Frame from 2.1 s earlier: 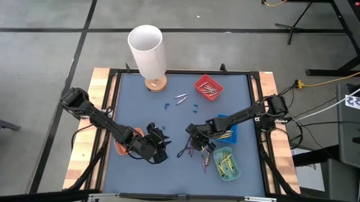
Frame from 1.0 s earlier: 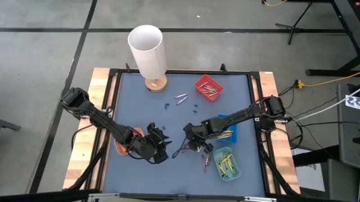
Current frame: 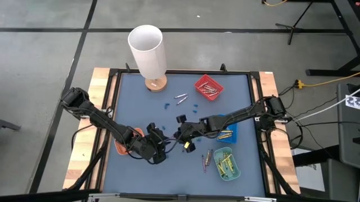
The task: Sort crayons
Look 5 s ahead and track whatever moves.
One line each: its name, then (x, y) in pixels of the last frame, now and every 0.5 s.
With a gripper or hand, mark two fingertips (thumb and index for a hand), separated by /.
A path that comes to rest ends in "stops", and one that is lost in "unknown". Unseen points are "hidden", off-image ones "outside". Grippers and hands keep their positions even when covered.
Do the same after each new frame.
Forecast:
purple crayon: (171, 140) (170, 140) (169, 140) (169, 140) (169, 140) (167, 141) (159, 143) (147, 144) (137, 144) (135, 143) (134, 143)
robot's left gripper: (170, 139)/(171, 143) (168, 138)/(169, 141) (167, 139)/(168, 143) (167, 139)/(168, 143) (167, 140)/(167, 141) (167, 141)/(167, 142) (160, 149)/(160, 149) (138, 145)/(138, 146) (130, 146)/(130, 147) (129, 144)/(131, 147) (133, 140)/(136, 143)
robot's right gripper: (174, 136)/(174, 135) (174, 137)/(174, 136) (174, 137)/(174, 136) (174, 137)/(174, 136) (174, 137)/(174, 136) (174, 138)/(174, 137) (176, 142)/(174, 136) (178, 142)/(176, 136) (179, 142)/(177, 136) (189, 142)/(187, 136) (193, 144)/(190, 139)

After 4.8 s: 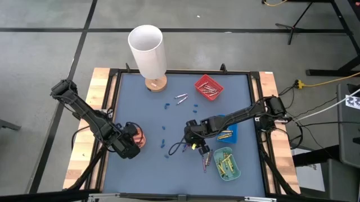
purple crayon: (186, 145) (186, 145) (187, 145) (187, 145) (183, 144) (177, 144) (175, 143) (175, 143) (175, 142) (172, 142) (158, 140)
robot's left gripper: (132, 141)/(134, 145) (135, 139)/(137, 142) (148, 138)/(151, 142) (159, 137)/(161, 142) (165, 142)/(167, 146) (172, 140)/(174, 144) (173, 142)/(175, 146) (173, 142)/(174, 144) (173, 142)/(174, 143) (171, 143)/(171, 144) (157, 144)/(157, 145)
robot's right gripper: (192, 144)/(190, 138) (190, 145)/(188, 139) (191, 144)/(189, 141) (190, 143)/(190, 143) (189, 142)/(188, 141) (179, 142)/(179, 142) (175, 141)/(175, 140) stops

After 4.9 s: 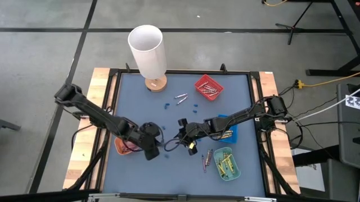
purple crayon: (158, 140) hidden hidden (133, 139) hidden hidden hidden hidden hidden hidden hidden
robot's left gripper: (161, 144)/(161, 145) (135, 137)/(135, 138) (130, 139)/(131, 140) (130, 137)/(132, 140) (133, 134)/(135, 137) (139, 132)/(141, 135) (143, 130)/(146, 133) stops
robot's right gripper: (175, 142)/(174, 138) (175, 143)/(174, 138) (173, 123)/(173, 119) (180, 108)/(180, 104) (183, 104)/(183, 100) (184, 105)/(184, 101) (182, 104)/(182, 100) (182, 103)/(181, 99) (183, 104)/(182, 100) (186, 105)/(186, 103) (186, 105)/(186, 104)

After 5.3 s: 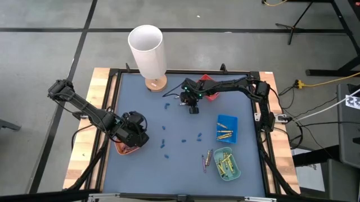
white crayon: (186, 103) (186, 103) (184, 99) (183, 95) (182, 89) (181, 85) (181, 85) (182, 86) stops
white crayon: (181, 96) (181, 96) (179, 92) (177, 87) (176, 85) stops
human hand: outside outside outside outside outside (196, 194)/(199, 187) (201, 192)/(199, 182) (203, 192)/(200, 183) (204, 194)/(202, 185) (200, 193)/(197, 186) (197, 191)/(194, 185)
robot's right gripper: (186, 105)/(186, 104) (186, 104)/(186, 104) (185, 99)/(185, 99) (179, 95)/(179, 94) (181, 88)/(181, 85) (184, 83)/(185, 79) (185, 85)/(185, 81) (185, 86)/(185, 83) (188, 90)/(188, 87) (188, 90)/(187, 86) (185, 90)/(184, 86)

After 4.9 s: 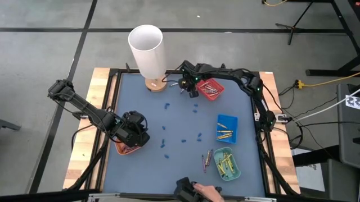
white crayon: (184, 88) (184, 88) (184, 89) (185, 88) (187, 86) (187, 85) hidden hidden hidden (205, 84) (205, 84)
human hand: (196, 191)/(193, 185) (199, 191)/(196, 185) (200, 192)/(198, 185) (201, 194)/(199, 188) (201, 197)/(199, 190) (206, 199)/(205, 192) (217, 200)/(219, 194) (222, 197)/(222, 190) (225, 200)/(226, 194) outside outside
robot's left gripper: (145, 127)/(148, 130) (146, 127)/(149, 129) (146, 127)/(149, 129) (148, 125)/(150, 128) (155, 117)/(158, 120) (163, 108)/(166, 111) (177, 102)/(179, 105) (183, 89)/(185, 91) (182, 82)/(184, 83) (182, 79)/(184, 80) (183, 77)/(186, 78)
robot's right gripper: (185, 90)/(184, 86) (186, 91)/(185, 87) (188, 91)/(187, 88) (188, 89)/(188, 88) (189, 86)/(189, 86) (195, 86)/(195, 86) (206, 85)/(206, 84) (208, 83)/(209, 82) (208, 83)/(208, 80) (210, 77)/(211, 74) (207, 84)/(208, 79)

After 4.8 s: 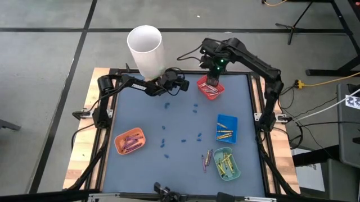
robot's left gripper: (182, 77)/(185, 78) (183, 77)/(185, 78) (179, 77)/(182, 77) (179, 80)/(181, 81) (176, 81)/(179, 82) (175, 82)/(178, 82) (174, 84)/(177, 83) (173, 84)/(176, 83) (172, 83)/(175, 82) (172, 82)/(174, 81) (170, 82)/(173, 80)
robot's right gripper: (209, 79)/(211, 75) (206, 88)/(206, 84) stops

